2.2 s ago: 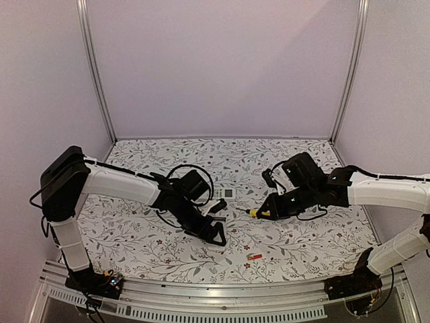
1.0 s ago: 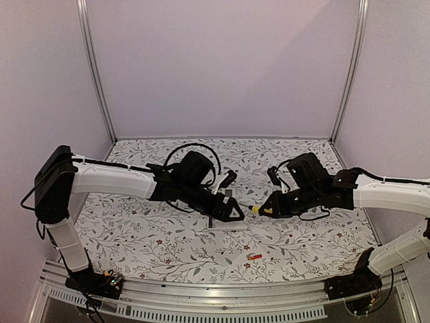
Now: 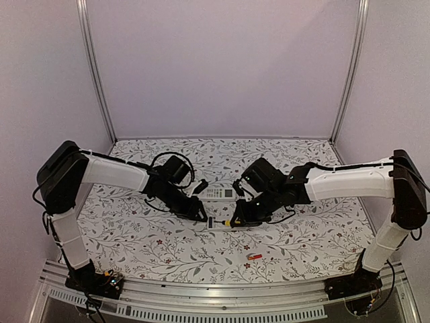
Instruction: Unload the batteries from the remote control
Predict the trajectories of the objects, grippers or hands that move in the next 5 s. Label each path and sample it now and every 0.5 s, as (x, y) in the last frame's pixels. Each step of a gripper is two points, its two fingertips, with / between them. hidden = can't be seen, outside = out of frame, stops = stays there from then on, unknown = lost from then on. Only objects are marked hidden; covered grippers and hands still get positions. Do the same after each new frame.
robot's left gripper: (199, 218)/(206, 219) (202, 223)/(206, 223) (205, 224)/(206, 224) (205, 224)/(206, 224) (206, 224)/(206, 224) (206, 224)/(206, 224) (202, 217)/(204, 218) (204, 220)/(207, 220) (207, 220)/(209, 220) stops
robot's right gripper: (232, 225)/(235, 225) (229, 229)/(233, 229) (230, 229)/(233, 230) (231, 230)/(234, 231) (233, 230)/(235, 231) (230, 224)/(232, 225) (237, 217)/(240, 218) (234, 225)/(237, 226) stops

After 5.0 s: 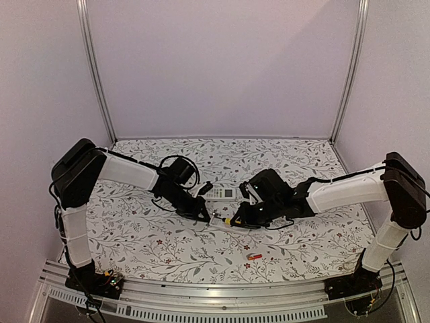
yellow-handled screwdriver: (230, 221) (228, 215) (236, 212) (257, 211) (260, 218) (261, 223) stops
black battery: (215, 215) hidden (203, 203) (203, 203) (203, 203) (203, 203) (203, 203) (203, 203) (203, 204) (203, 205) (203, 208)
robot's left gripper: (207, 220)/(209, 220) (207, 219)/(208, 219) (196, 196)/(203, 196) (186, 154)/(199, 160) (179, 142)/(194, 149) (178, 141)/(195, 144) (204, 163)/(221, 168) (214, 176)/(228, 183) (212, 183)/(225, 192) (208, 191)/(220, 201) (209, 192)/(218, 202)
robot's right gripper: (232, 223)/(235, 223) (230, 217)/(233, 218) (233, 210)/(237, 210) (258, 213)/(261, 214) (263, 218)/(267, 219) (257, 212)/(274, 217) (261, 196)/(282, 204) (267, 189)/(288, 196) (267, 187)/(288, 194) (261, 188)/(282, 194) (261, 189)/(282, 195)

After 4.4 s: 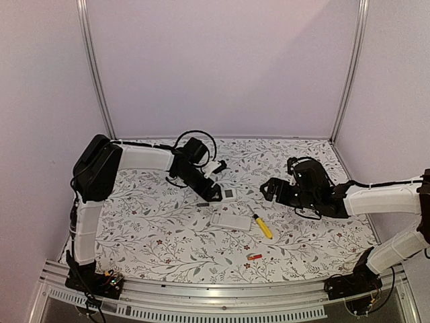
white remote with display: (217, 195) (216, 195) (213, 184) (214, 166) (221, 156) (223, 153) (223, 154) (225, 159) (229, 189) (218, 225) (212, 236)
robot's left gripper: (208, 190)/(221, 200) (209, 192)/(218, 202) (205, 192)/(214, 200) (211, 157)/(220, 160) (220, 154)/(222, 157) (223, 153)/(224, 157) (224, 155)/(224, 158) (219, 152)/(221, 155) (157, 131)/(169, 127) (128, 153)/(144, 149) (118, 150)/(137, 147)
robot's right gripper: (261, 187)/(283, 194) (260, 189)/(282, 195) (264, 184)/(285, 191) (252, 156)/(264, 159) (234, 146)/(238, 145) (228, 143)/(229, 141) (227, 140)/(226, 139) (229, 142)/(228, 141) (227, 179)/(233, 176) (207, 222)/(216, 211) (202, 233)/(211, 220)

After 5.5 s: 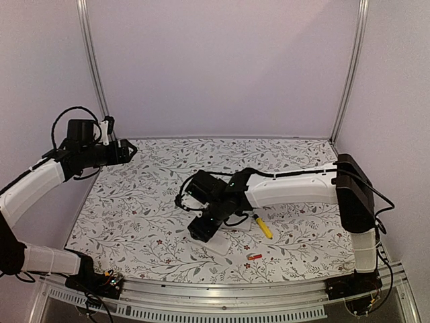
white remote with display: (209, 239) (208, 237) (208, 238) (208, 238) (208, 238) (207, 238) (207, 238) (202, 213) (197, 190) (196, 184) (195, 179)
robot's left gripper: (117, 153)/(136, 150) (114, 151)/(133, 148) (114, 131)/(133, 128) (134, 136)/(152, 135) (139, 140)/(157, 140) (139, 140)/(157, 140) (139, 136)/(157, 136) (163, 147)/(176, 147) (182, 163)/(191, 162) (190, 169)/(193, 168) (192, 167)/(193, 167)
robot's right gripper: (193, 238)/(204, 224) (188, 233)/(205, 216) (245, 201)/(266, 196) (246, 218)/(267, 214) (213, 241)/(232, 229) (211, 256)/(225, 239) (212, 253)/(221, 241) (205, 224)/(216, 212) (201, 204)/(213, 191) (201, 198)/(214, 185) (197, 196)/(218, 177)

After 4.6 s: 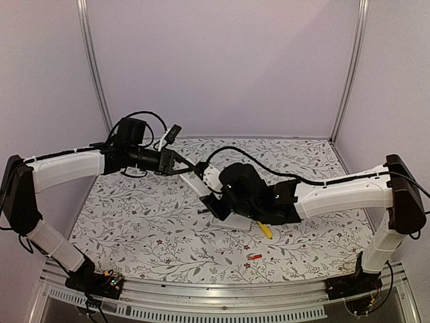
white remote with display: (196, 183) (195, 177) (192, 167) stops
robot's left gripper: (191, 169)/(193, 168) (190, 166)/(191, 165) (181, 150)/(181, 151) stops
robot's right gripper: (202, 198)/(214, 185) (199, 190)/(222, 171) (207, 164)/(223, 159) (202, 175)/(211, 172) (201, 175)/(205, 174) (201, 175)/(204, 174) (204, 177)/(208, 176) (206, 177)/(208, 177) (207, 175)/(213, 175) (202, 174)/(210, 174) (201, 174)/(205, 174)

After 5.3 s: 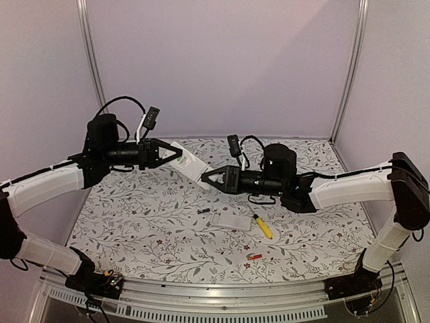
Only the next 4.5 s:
robot's right gripper: (205, 176)/(208, 176) (206, 177)/(209, 178) (207, 179)/(211, 180) (218, 185)/(221, 186) (215, 180)/(225, 183) (204, 177)/(215, 183) (200, 179)/(211, 186) (197, 180)/(208, 187) (196, 180)/(206, 186) (194, 181)/(204, 187)

